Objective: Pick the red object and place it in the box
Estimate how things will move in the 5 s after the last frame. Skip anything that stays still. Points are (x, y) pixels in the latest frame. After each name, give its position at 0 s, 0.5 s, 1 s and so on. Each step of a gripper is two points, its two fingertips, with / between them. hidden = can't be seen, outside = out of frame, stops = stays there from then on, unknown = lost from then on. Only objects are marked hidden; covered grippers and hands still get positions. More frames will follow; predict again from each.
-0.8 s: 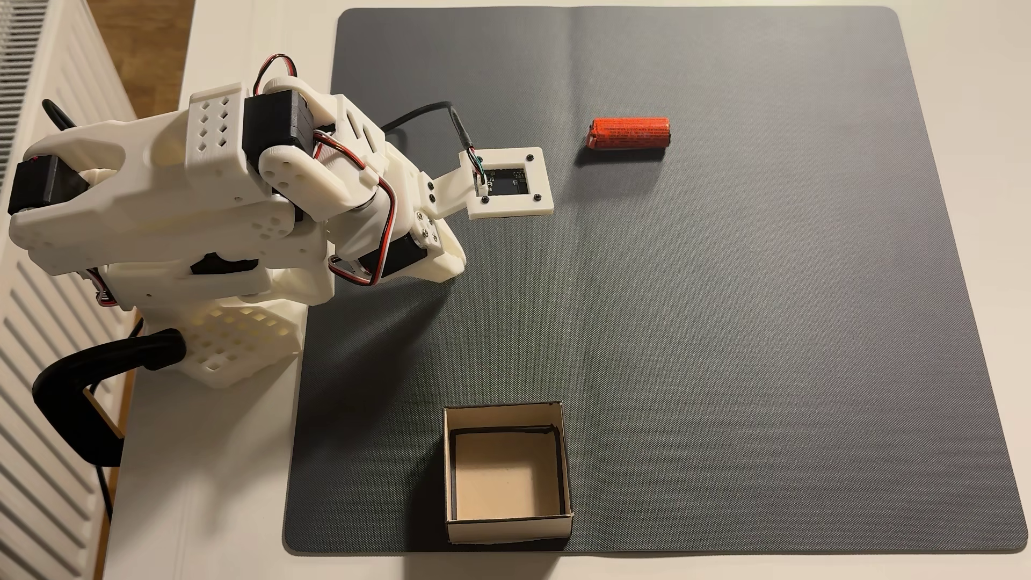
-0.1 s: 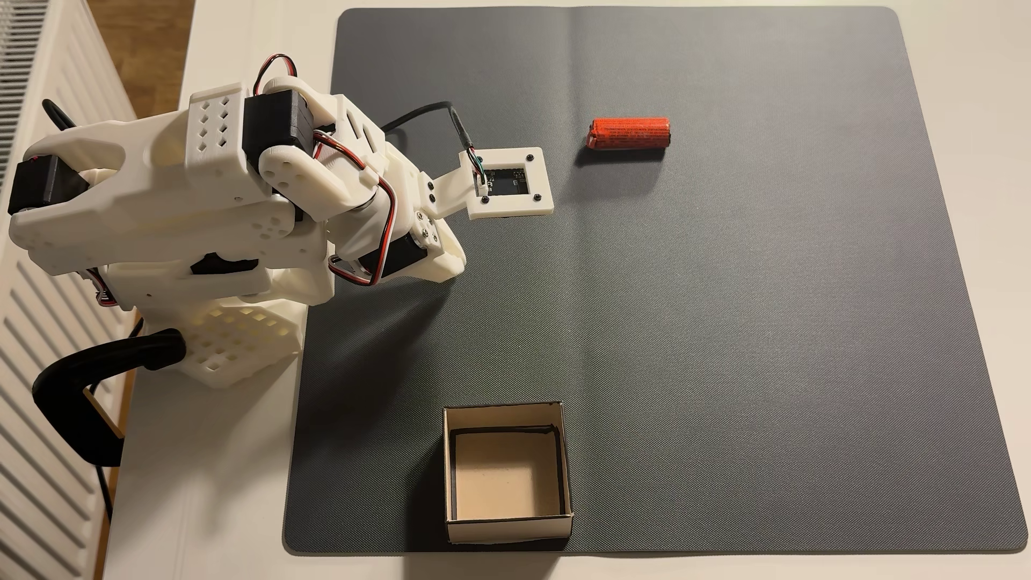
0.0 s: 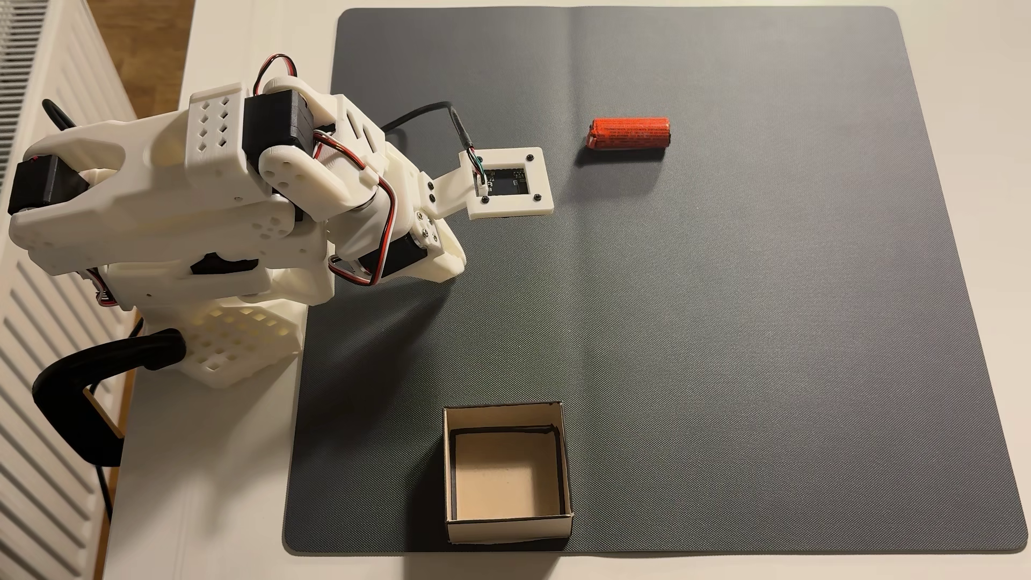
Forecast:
red cylinder: (628, 134) (628, 134) (628, 134) (628, 134) (628, 134) (628, 134) (628, 136) (629, 137) (641, 127) (659, 110) (639, 153)
gripper: (491, 273)/(491, 273) (491, 273)/(491, 273) (538, 198)/(538, 198) (546, 59)/(546, 59) (562, 94)/(562, 94) (632, 103)/(599, 121) (657, 120)/(611, 143) (658, 130)/(612, 152) (659, 129)/(639, 139) (669, 118)/(654, 127) (709, 141)/(693, 154)

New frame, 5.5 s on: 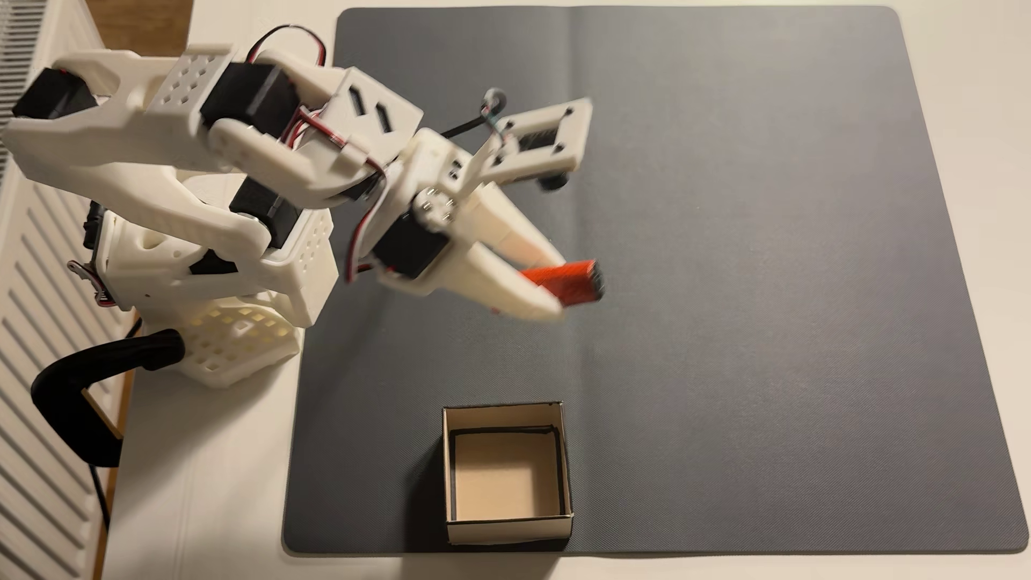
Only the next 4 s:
red cylinder: (561, 285) (516, 350) (514, 381) (521, 395) (530, 408) (540, 422) stops
gripper: (581, 301)/(568, 310) (533, 366)/(521, 372) (546, 389)/(535, 394) (547, 393)/(527, 402) (589, 280)/(589, 280) (591, 241)/(591, 241) (500, 299)/(500, 299) (491, 299)/(491, 299) (490, 301)/(490, 301)

